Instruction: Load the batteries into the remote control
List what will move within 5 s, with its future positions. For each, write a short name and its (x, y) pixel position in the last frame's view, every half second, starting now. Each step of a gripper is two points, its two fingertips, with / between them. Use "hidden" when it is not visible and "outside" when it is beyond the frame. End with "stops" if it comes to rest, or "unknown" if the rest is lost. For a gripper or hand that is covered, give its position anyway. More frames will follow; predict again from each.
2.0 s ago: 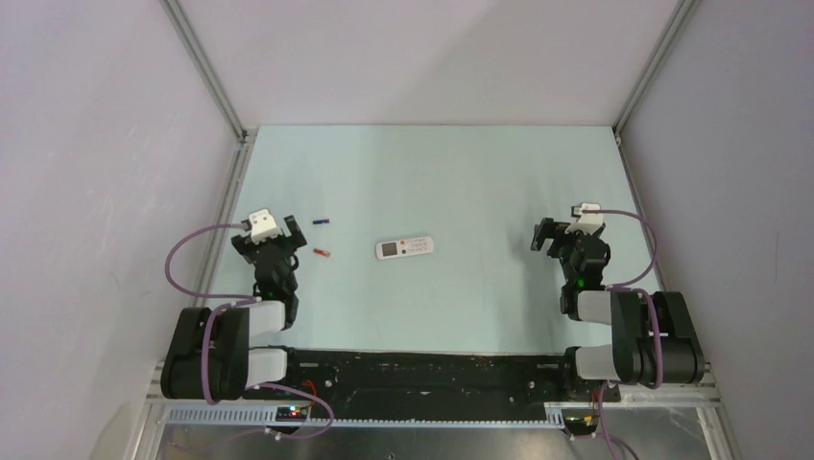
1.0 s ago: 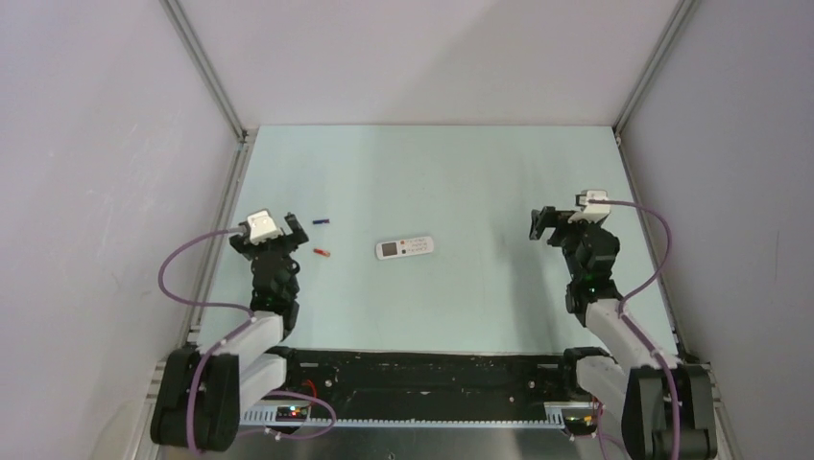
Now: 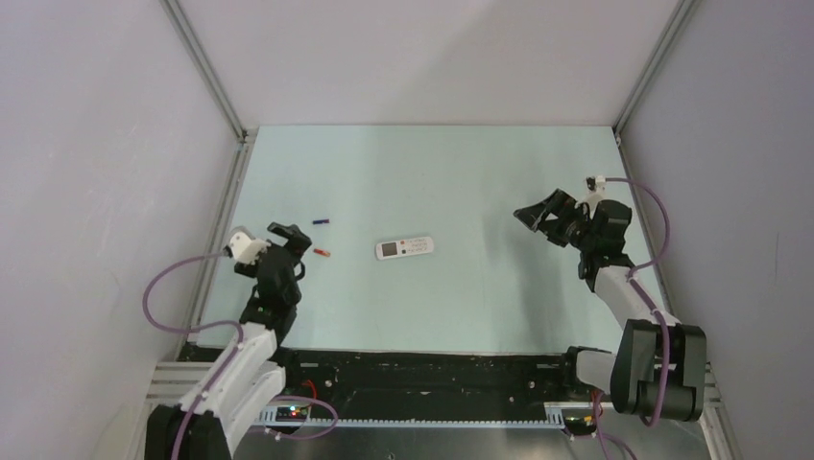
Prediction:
white remote control: (404, 248) (404, 248) (404, 248) (404, 248) (404, 248) (404, 248) (404, 248) (404, 249) (401, 255) (399, 260) (421, 281)
robot's left gripper: (269, 251)/(291, 226) (269, 245)/(294, 219) (274, 249)/(300, 225) (281, 251)/(308, 230) (286, 251)/(314, 233) (287, 251)/(315, 233) (292, 254)/(320, 237) (293, 253)/(322, 237) (293, 252)/(321, 236) (294, 249)/(321, 233) (300, 251)/(325, 234)
robot's right gripper: (516, 211)/(536, 222) (548, 208)/(564, 231) (481, 197)/(509, 198) (407, 208)/(428, 199) (406, 227)/(426, 223) (403, 243)/(423, 239) (392, 273)/(413, 261) (395, 279)/(413, 264) (399, 277)/(414, 265) (400, 279)/(414, 268) (425, 295)/(439, 284)

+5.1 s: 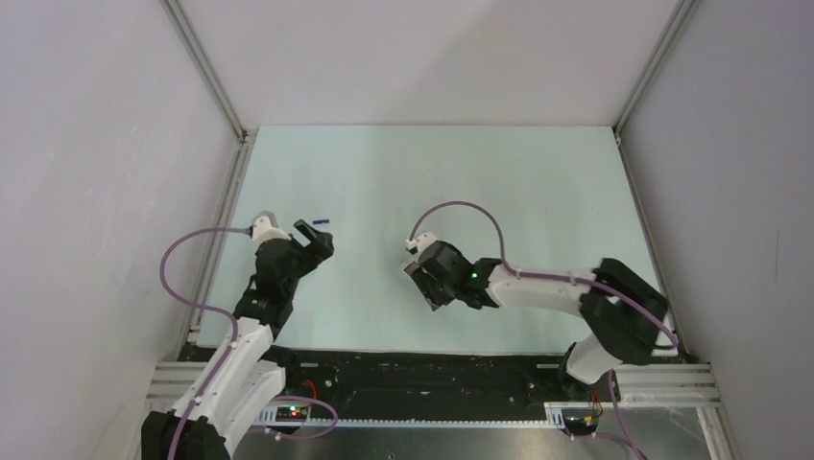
white remote control: (424, 283) (418, 289) (415, 290) (412, 295) (411, 297) (414, 295) (415, 289) (418, 288) stops
robot's left gripper: (303, 251)/(328, 234) (353, 259)/(375, 247) (383, 278)/(404, 269) (399, 275)/(405, 272) (402, 271)/(405, 270) (403, 268)/(405, 268) (404, 260)/(405, 260) (403, 259)/(404, 259) (401, 268)/(407, 264) (396, 276)/(413, 263) (395, 282)/(413, 269)
robot's right gripper: (427, 297)/(441, 286) (424, 309)/(440, 299) (419, 310)/(434, 300) (413, 315)/(427, 305) (407, 322)/(431, 302) (431, 309)/(447, 295) (423, 314)/(429, 305) (421, 307)/(421, 307) (430, 302)/(435, 299) (445, 298)/(450, 292) (432, 292)/(436, 287)

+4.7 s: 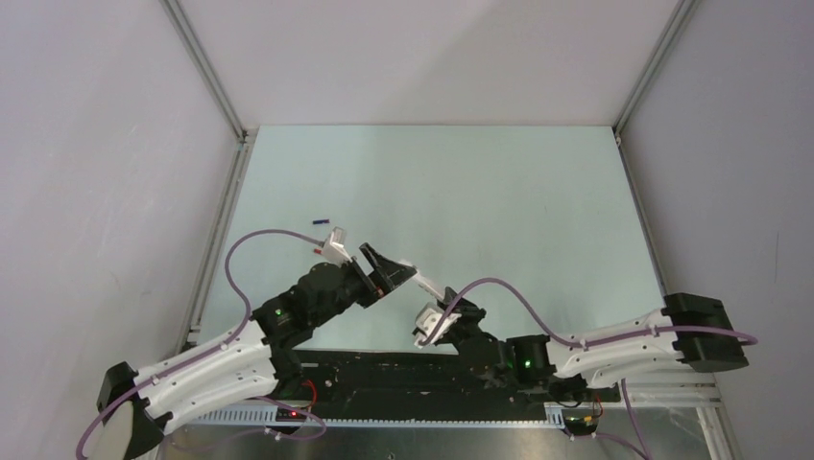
white remote control: (429, 285) (419, 286) (413, 288) (408, 291) (400, 293) (395, 291) (391, 285) stops
robot's left gripper: (393, 282)/(413, 269) (399, 277)/(412, 268) (405, 273)/(410, 268) (400, 278)/(404, 276) (398, 280)/(401, 279) (396, 279)/(398, 281) (387, 272)/(389, 273) stops
robot's right gripper: (441, 294)/(445, 289) (429, 292)/(433, 287) (427, 295)/(430, 290) (407, 315)/(428, 291) (437, 304)/(466, 273) (437, 308)/(457, 292) (422, 307)/(442, 297) (429, 302)/(437, 300) (421, 301)/(428, 300) stops

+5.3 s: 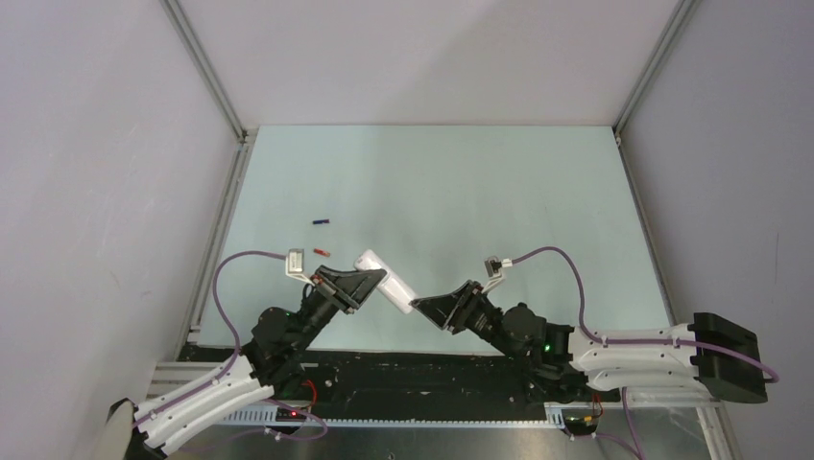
white remote control: (387, 281) (385, 281) (387, 282) (389, 283) (394, 283) (392, 294) (390, 300) (390, 298) (388, 296) (389, 296) (395, 290)
robot's left gripper: (383, 268)/(384, 268) (382, 268)/(383, 268) (383, 269)/(384, 270) (383, 271)/(382, 271) (387, 275)/(385, 277) (395, 282)/(394, 284) (394, 283)/(393, 284) (391, 279)/(390, 279) stops
robot's right gripper: (414, 300)/(419, 300) (414, 296)/(421, 296) (404, 302)/(414, 298) (397, 302)/(399, 301) (405, 302)/(407, 300) (404, 316)/(405, 313) (403, 320)/(404, 317) (405, 318)/(411, 308) (400, 312)/(404, 308) (399, 306)/(401, 304) (409, 300)/(410, 299)

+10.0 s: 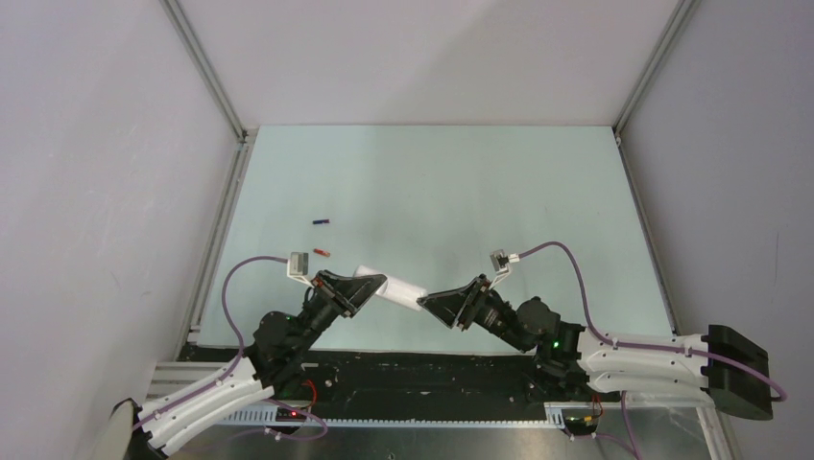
robot's right gripper: (420, 298)/(426, 295) (418, 297)/(425, 294) (417, 298)/(425, 293) (417, 299)/(424, 293) (422, 300)/(429, 295) (430, 299)/(439, 294) (429, 299)/(449, 281) (417, 308)/(441, 279) (411, 315)/(434, 284) (409, 318)/(429, 287) (413, 311)/(429, 287)

